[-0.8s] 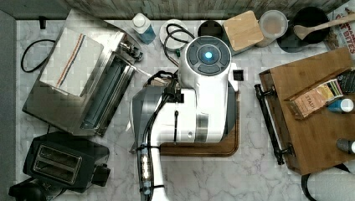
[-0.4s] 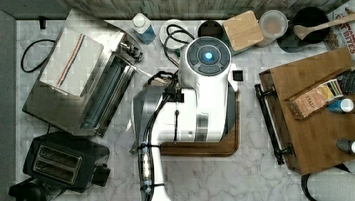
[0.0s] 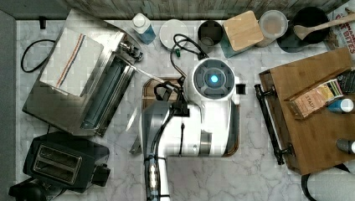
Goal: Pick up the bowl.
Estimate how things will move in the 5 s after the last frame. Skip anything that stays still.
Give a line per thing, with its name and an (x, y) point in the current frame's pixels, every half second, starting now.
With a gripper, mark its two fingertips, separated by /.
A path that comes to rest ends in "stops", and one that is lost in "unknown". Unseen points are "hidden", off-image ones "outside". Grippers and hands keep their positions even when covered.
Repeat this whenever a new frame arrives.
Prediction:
black bowl: hidden (199, 100) (199, 100) (199, 100) (199, 100) (199, 100) (199, 100) (199, 103) (199, 108) (199, 114) (203, 108)
robot gripper: (195, 99)/(220, 99) (213, 135)/(233, 125) (214, 141)/(233, 130) (211, 140)/(229, 130) (210, 139)/(225, 130) (211, 136)/(222, 129) (212, 133)/(220, 128) (212, 133)/(219, 129) (212, 135)/(219, 131) (212, 138)/(218, 135) (219, 132)/(225, 129)

